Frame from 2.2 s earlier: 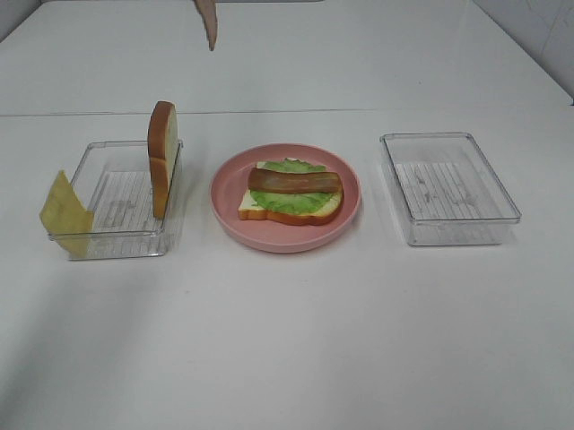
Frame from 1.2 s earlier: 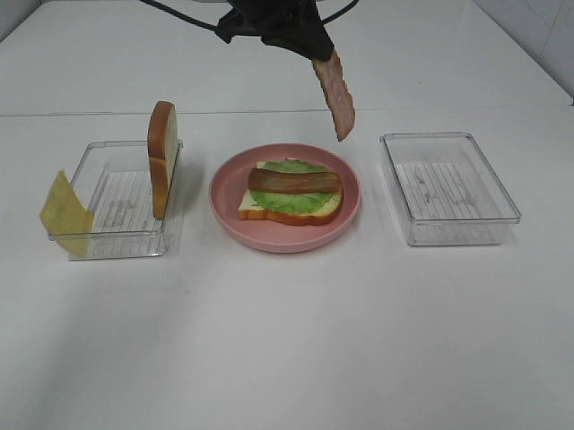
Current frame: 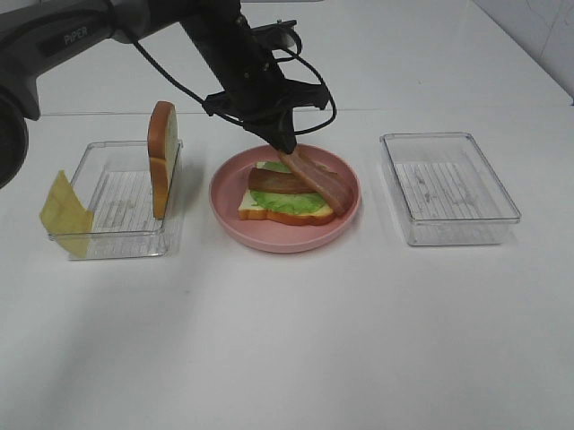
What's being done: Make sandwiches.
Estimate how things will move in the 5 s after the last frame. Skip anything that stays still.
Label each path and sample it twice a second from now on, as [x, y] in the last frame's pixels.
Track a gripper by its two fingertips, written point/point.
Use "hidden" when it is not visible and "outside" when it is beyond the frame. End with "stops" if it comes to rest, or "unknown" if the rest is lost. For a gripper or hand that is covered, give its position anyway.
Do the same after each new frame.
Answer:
bacon strip: [316, 179] [309, 181] [302, 183] [295, 185] stops
black robot gripper: [284, 153]/[291, 151] [267, 139]/[294, 140] [250, 126]/[298, 128] [233, 112]/[302, 116] [148, 87]/[229, 90] [63, 62]/[156, 63] [6, 94]/[81, 94] [0, 166]/[68, 172] [4, 201]/[80, 208] [15, 212]/[77, 214] [44, 209]/[52, 209]

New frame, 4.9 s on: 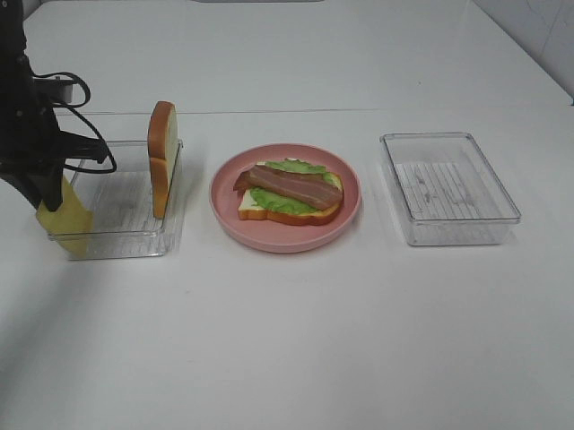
yellow cheese slice: [65, 215] [56, 194] [44, 124] [99, 64] [223, 63] [294, 111] [305, 148] [305, 167] [297, 173] [291, 181] [291, 181]
black robot gripper: [45, 211]/[53, 211] [39, 192]/[47, 192] [27, 120]/[34, 120] [82, 58]/[89, 58] [206, 58]/[213, 58] [279, 108]/[285, 108] [293, 146]/[299, 145] [292, 165]/[298, 164] [277, 169]/[286, 169] [235, 153]/[298, 152] [168, 65]/[250, 71]

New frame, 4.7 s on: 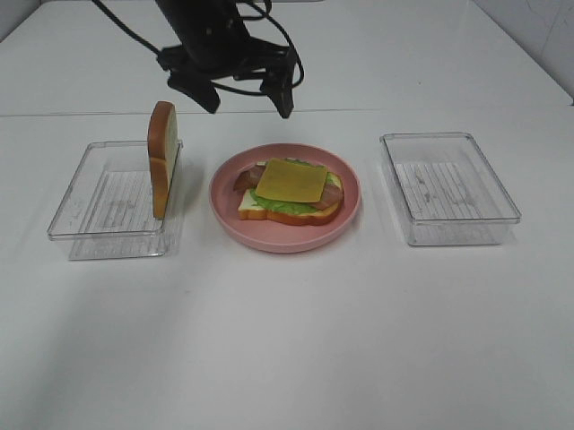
white bread slice: [162, 159] [162, 159] [162, 159] [162, 159] [162, 159] [152, 156] [173, 74] [285, 96] [304, 134] [308, 147] [309, 158]
black robot gripper: [213, 113]/[286, 118] [145, 41]/[231, 47] [102, 90]/[186, 93] [117, 138]/[195, 142] [127, 144]/[174, 148] [136, 140]/[158, 142] [147, 57]/[171, 55] [254, 87]/[275, 80] [277, 128]/[295, 119] [281, 142]/[299, 133] [282, 152]/[300, 143]

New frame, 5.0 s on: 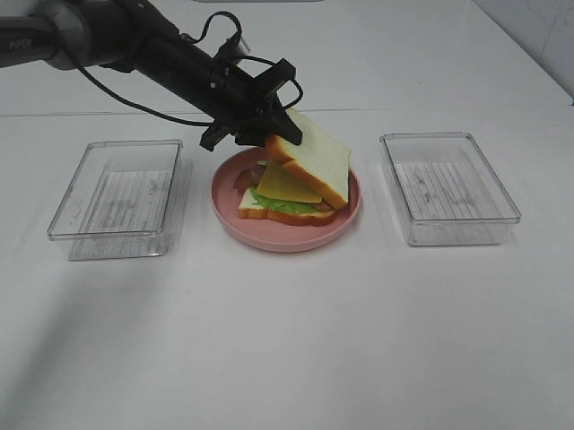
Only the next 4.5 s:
white bread slice: [309, 158] [301, 165] [297, 171] stops
black robot gripper: [282, 152]/[300, 143] [255, 162]/[295, 143] [181, 126]/[243, 117] [47, 51]/[127, 56] outside outside outside outside outside outside

